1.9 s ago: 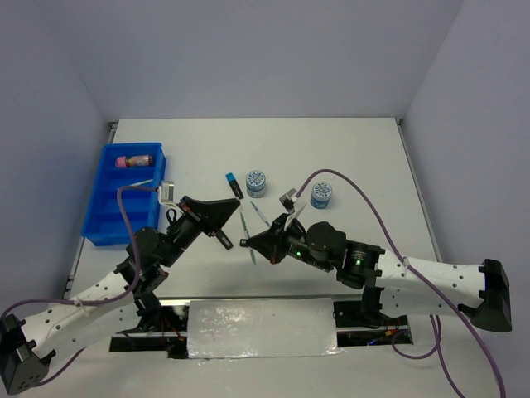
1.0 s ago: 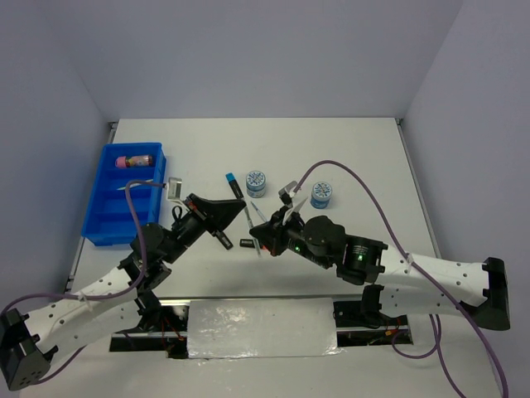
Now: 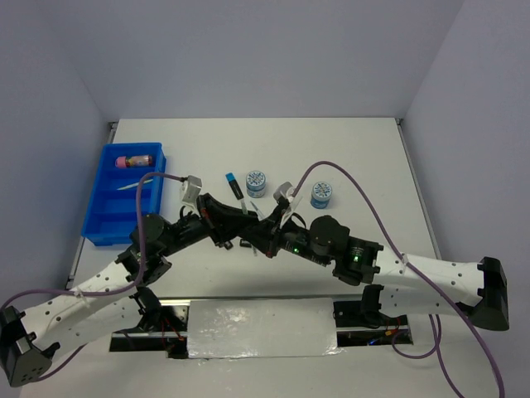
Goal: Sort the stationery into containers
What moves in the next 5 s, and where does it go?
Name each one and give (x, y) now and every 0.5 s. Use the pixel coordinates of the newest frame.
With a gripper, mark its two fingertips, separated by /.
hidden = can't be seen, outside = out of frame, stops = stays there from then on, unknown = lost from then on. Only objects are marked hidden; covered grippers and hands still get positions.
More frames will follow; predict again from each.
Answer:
green pen: (248, 226) (248, 229) (249, 229) (249, 224) (254, 215) (253, 219) (246, 217) (239, 214) (162, 187) (127, 173) (124, 176)
robot's left gripper: (257, 217)/(257, 217) (241, 194)/(252, 212) (250, 194)/(254, 199) (252, 197)/(253, 198) (259, 178)/(259, 179) (243, 200)/(251, 207) (241, 201)/(252, 210) (249, 205)/(250, 206) (135, 157)/(135, 156) (114, 166)/(114, 165) (110, 170)/(110, 169)
robot's right gripper: (240, 231)/(240, 230) (238, 234)/(240, 232) (240, 234)/(241, 232) (240, 228)/(241, 226) (245, 209)/(247, 206) (245, 236)/(246, 234) (238, 233)/(240, 231) (233, 240)/(251, 216) (285, 223)/(309, 211) (279, 232)/(303, 218) (278, 234)/(302, 217)

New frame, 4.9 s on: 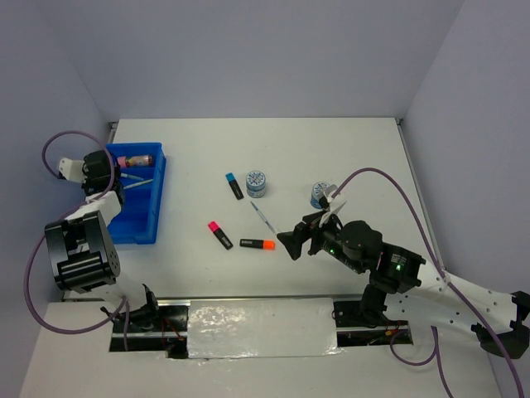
robot's left gripper: (108, 170)/(108, 169) (109, 179)/(114, 162) (122, 149)/(136, 124) (134, 205)/(160, 192) (141, 208)/(168, 199) (150, 209)/(178, 203) (157, 209)/(184, 205) (157, 209)/(184, 205) (157, 209)/(184, 205) (178, 209)/(204, 203) (236, 203)/(259, 192)
robot's right gripper: (278, 234)/(302, 218) (278, 234)/(301, 218) (267, 225)/(292, 214) (265, 219)/(280, 213) (279, 221)/(287, 218) (277, 227)/(284, 224) (276, 230)/(282, 228) (277, 232)/(282, 230) (279, 230)/(279, 230) (289, 210)/(289, 210) (319, 209)/(319, 209)

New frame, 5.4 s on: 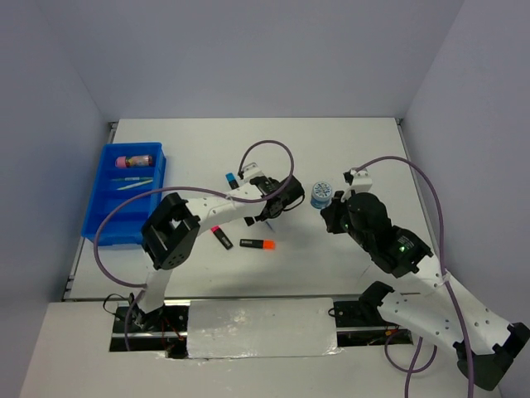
blue pen: (263, 217) (263, 217) (262, 219) (258, 221) (255, 229) (253, 246) (252, 244) (251, 243) stops
clear pen cap: hidden hidden hidden hidden (296, 203) (272, 197) (265, 206) (262, 207) (259, 209) (258, 211) (256, 212)
robot's left gripper: (249, 216)/(269, 205) (252, 221)/(266, 214) (259, 218)/(260, 217) (254, 213)/(256, 212) (250, 227)/(251, 227) (254, 244)/(254, 245) (252, 242)/(253, 243) (252, 241)/(253, 242) stops
robot's right gripper: (324, 211)/(324, 211) (319, 216)/(319, 216) (316, 217)/(316, 217) (314, 214)/(314, 214) (299, 197)/(299, 197) (271, 194)/(271, 194) (266, 203)/(266, 203) (261, 204)/(261, 204) (261, 206)/(261, 206) stops

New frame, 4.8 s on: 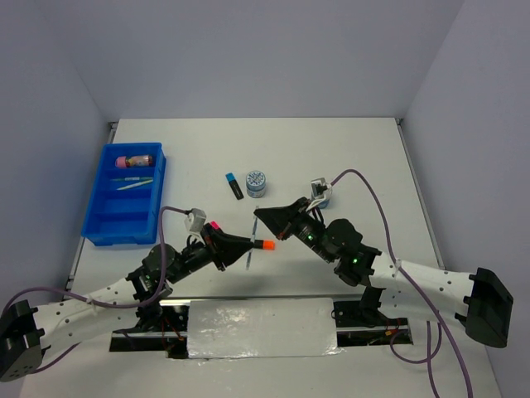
blue pen: (252, 242) (250, 237) (249, 236) (251, 232) (253, 228) (253, 228) (251, 226) (250, 232) (252, 236) stops
robot's left gripper: (252, 240)/(253, 241) (250, 234)/(250, 235) (249, 233)/(250, 234) (248, 225)/(249, 226) (253, 228)/(254, 229) (252, 223)/(260, 236) (258, 230)/(258, 230) (255, 235)/(255, 235) (259, 241)/(259, 241) stops
robot's right gripper: (256, 210)/(256, 210) (257, 209)/(257, 209) (253, 210)/(254, 210) (247, 223)/(251, 218) (247, 224)/(251, 219) (249, 220)/(249, 220) (244, 221)/(247, 217) (248, 225)/(258, 210) (248, 211)/(260, 197) (251, 209)/(251, 209) (251, 212)/(252, 212)

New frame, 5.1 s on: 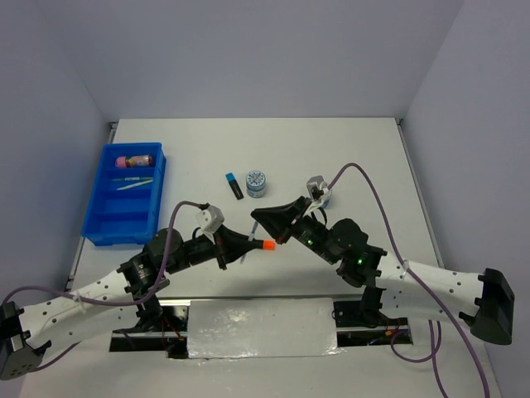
blue pen: (250, 237) (248, 228) (207, 191) (154, 171) (130, 175) (131, 177) (131, 179) hidden hidden (131, 181) (131, 181)
clear pen cap: (258, 216) (255, 207) (201, 173) hidden hidden hidden hidden hidden hidden (115, 181) (115, 181)
pink highlighter: hidden hidden (220, 235) (220, 235) (220, 235) (220, 235) (220, 235) (220, 235) (220, 235) (220, 235) (192, 217)
robot's left gripper: (256, 241)/(256, 241) (253, 237)/(253, 237) (232, 203)/(232, 203) (144, 166)/(144, 166) (123, 173)/(123, 173) (127, 177)/(127, 177) (127, 183)/(127, 171) (127, 175)/(131, 149) (194, 206)/(215, 188) (206, 237)/(227, 223) (210, 231)/(215, 227)
robot's right gripper: (252, 213)/(252, 213) (252, 210)/(252, 209) (291, 169)/(310, 168) (294, 197)/(317, 196) (273, 207)/(295, 203) (269, 208)/(290, 203) (267, 210)/(287, 205) (266, 210)/(287, 204) (290, 196)/(318, 196) stops

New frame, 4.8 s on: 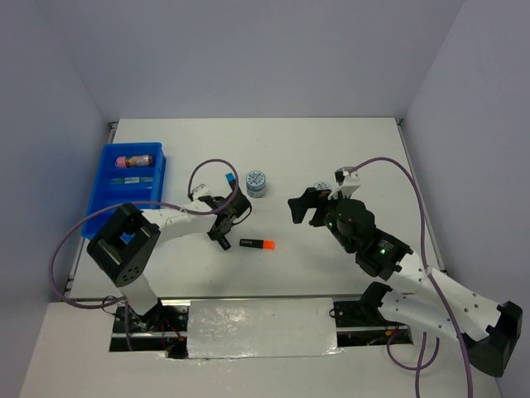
pink highlighter: (219, 235) (158, 196) (123, 198) (133, 199) (134, 203) stops
orange highlighter: (258, 244) (258, 244) (258, 244) (258, 244) (258, 244) (258, 244) (257, 243) (254, 239) (230, 230) (151, 206) (124, 196)
robot's left gripper: (215, 232)/(218, 231) (159, 193)/(163, 185) (113, 203)/(114, 195) (113, 207)/(116, 184) (181, 157)/(201, 146) (248, 211)/(264, 227) (255, 231)/(268, 251) (261, 233)/(266, 239) (238, 188)/(246, 190) (123, 199)/(125, 190) (111, 198)/(111, 190)
robot's right gripper: (290, 199)/(317, 198) (289, 201)/(315, 199) (286, 201)/(312, 199) (283, 203)/(309, 200) (294, 198)/(321, 197) (308, 192)/(335, 193) (307, 195)/(334, 194) (311, 195)/(337, 193) (311, 195)/(337, 194) (307, 197)/(333, 194) (303, 197)/(329, 194)

